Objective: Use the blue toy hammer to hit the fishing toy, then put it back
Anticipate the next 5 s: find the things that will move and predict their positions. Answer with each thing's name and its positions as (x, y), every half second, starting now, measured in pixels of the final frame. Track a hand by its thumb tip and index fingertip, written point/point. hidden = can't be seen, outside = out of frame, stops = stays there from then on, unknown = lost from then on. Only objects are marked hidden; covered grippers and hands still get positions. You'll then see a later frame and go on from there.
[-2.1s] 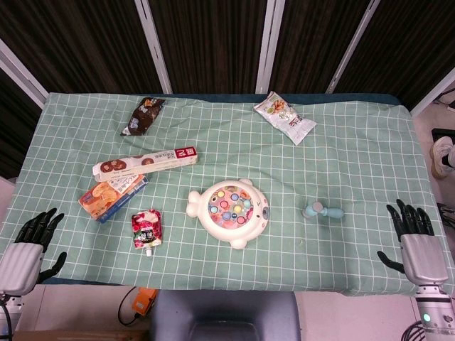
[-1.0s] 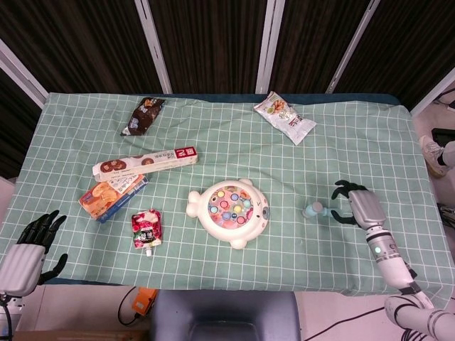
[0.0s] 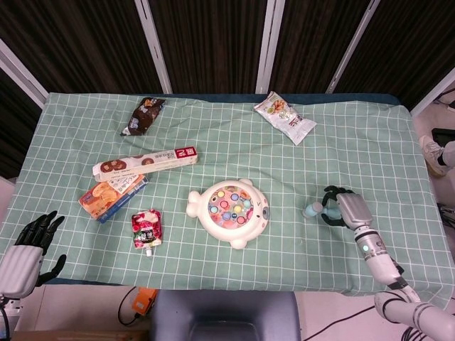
blue toy hammer: (322, 211) (322, 211) (322, 211) (322, 211) (322, 212) (322, 212) (322, 210) (322, 204) (323, 197) (323, 189) (303, 189)
right robot hand: (322, 215)/(323, 206) (321, 214)/(322, 207) (319, 215)/(321, 206) (317, 215)/(319, 205) (316, 215)/(319, 204) (315, 214)/(319, 205) (315, 213)/(320, 205) (314, 206)/(321, 201) (315, 197)/(323, 193) (315, 188)/(323, 183) (296, 189)/(302, 183)

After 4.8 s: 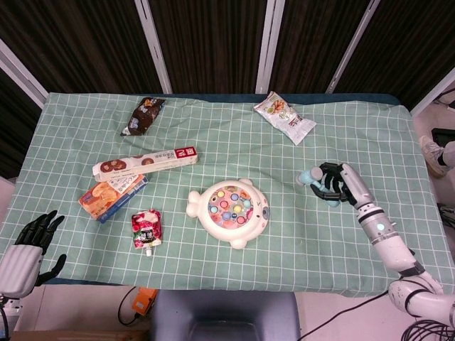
blue toy hammer: (319, 185) (280, 194) (253, 204) (242, 212) (240, 213) (238, 215) (241, 214) (251, 205) (252, 206) (252, 206) (258, 201)
left robot hand: (64, 254)/(64, 216) (60, 254)/(59, 215) (56, 255)/(54, 216) (55, 256)/(52, 217) (53, 255)/(50, 216) (52, 256)/(50, 217) (52, 256)/(50, 217) (55, 256)/(52, 217) stops
right robot hand: (311, 185)/(319, 179) (272, 195)/(277, 188) (246, 206)/(248, 198) (236, 215)/(238, 207) (233, 216)/(236, 209) (232, 218)/(234, 210) (234, 216)/(237, 209) (244, 207)/(247, 200) (245, 208)/(247, 202) (245, 208)/(247, 202) (252, 203)/(254, 196)

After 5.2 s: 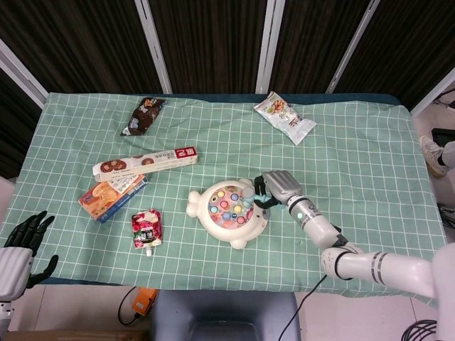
blue toy hammer: (261, 199) (260, 201) (267, 200) (293, 216) (321, 226) (330, 225) (330, 225) (335, 227) (336, 227) stops
left robot hand: (56, 255)/(54, 217) (55, 256)/(53, 217) (55, 256)/(52, 217) (57, 255)/(56, 217) (63, 254)/(63, 216) (67, 253)/(68, 215) stops
right robot hand: (255, 201)/(257, 194) (254, 203)/(257, 196) (260, 202)/(263, 195) (284, 219)/(287, 211) (313, 228)/(316, 221) (322, 227)/(325, 221) (322, 227)/(325, 220) (326, 228)/(329, 220) (328, 229)/(331, 220) (330, 227)/(332, 217) (332, 226)/(333, 215)

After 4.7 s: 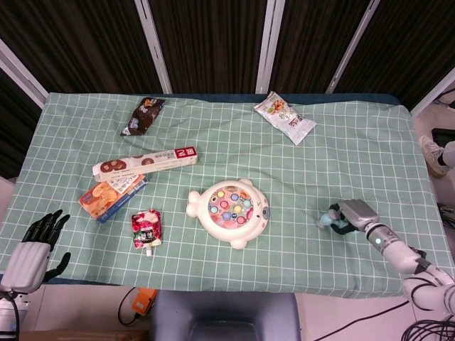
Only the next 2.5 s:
right robot hand: (331, 225)/(333, 215) (333, 226)/(333, 214) (332, 226)/(329, 212) (331, 227)/(327, 214) (335, 227)/(328, 209) (354, 232)/(353, 194)

